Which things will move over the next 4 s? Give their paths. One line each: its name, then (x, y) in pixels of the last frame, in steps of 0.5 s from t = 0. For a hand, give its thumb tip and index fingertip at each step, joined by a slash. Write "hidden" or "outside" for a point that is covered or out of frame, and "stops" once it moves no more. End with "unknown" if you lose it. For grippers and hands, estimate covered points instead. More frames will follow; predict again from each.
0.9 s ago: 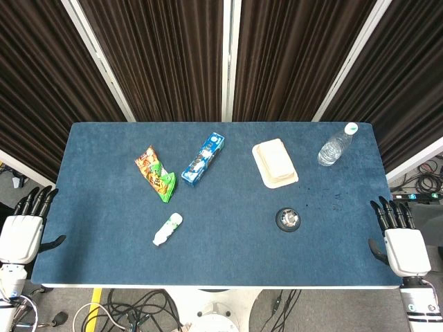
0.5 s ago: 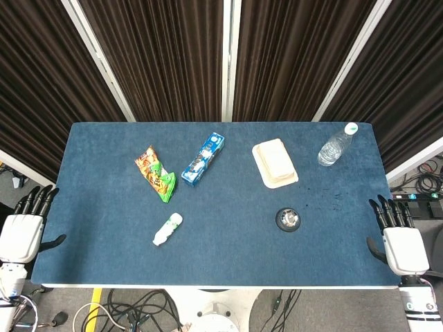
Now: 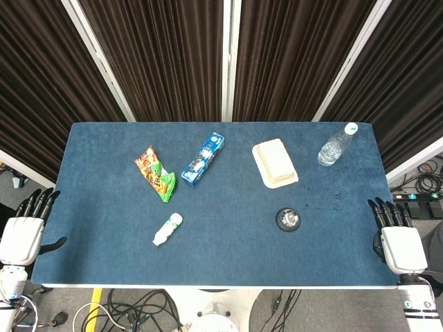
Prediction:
right robot hand: (379, 234)/(369, 201) (346, 237)/(333, 206) (317, 239)/(302, 213) (305, 239)/(289, 216) (306, 239)/(293, 217) (307, 240)/(293, 217) (331, 236)/(318, 204) (367, 238)/(360, 200) (399, 245)/(402, 206)

